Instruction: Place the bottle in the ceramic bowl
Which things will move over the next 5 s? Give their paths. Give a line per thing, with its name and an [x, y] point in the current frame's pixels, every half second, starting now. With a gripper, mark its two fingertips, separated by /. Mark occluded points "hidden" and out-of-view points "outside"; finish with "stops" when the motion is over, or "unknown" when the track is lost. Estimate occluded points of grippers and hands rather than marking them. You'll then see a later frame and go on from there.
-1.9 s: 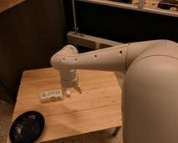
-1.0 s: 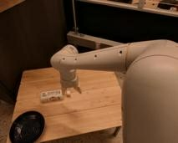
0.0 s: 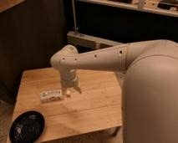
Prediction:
robot's right gripper: [63, 93]/[80, 91] [64, 92]/[81, 90] [65, 93]/[78, 83] [68, 91]/[76, 77] [68, 89]/[72, 74] [69, 84]/[68, 69] [63, 93]/[59, 78] [64, 97]/[60, 83] [64, 94]/[60, 80] [63, 98]/[59, 85] [60, 101]/[57, 88]

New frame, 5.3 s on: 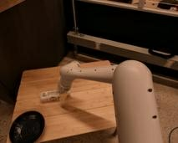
clear plastic bottle with white label: [55, 95] [54, 98] [50, 98] [44, 106] [39, 114] [38, 120] [36, 125] [35, 124] [34, 122] [32, 122] [32, 122]
robot's right gripper: [60, 101]/[57, 88] [58, 99]/[57, 93] [54, 96]/[54, 95] [48, 96]/[48, 95] [45, 107]/[45, 106] [45, 115]/[44, 114] [43, 117]/[42, 116] [42, 117]/[41, 116] [39, 115]/[39, 114] [38, 115]/[37, 114] [41, 122]/[34, 110]

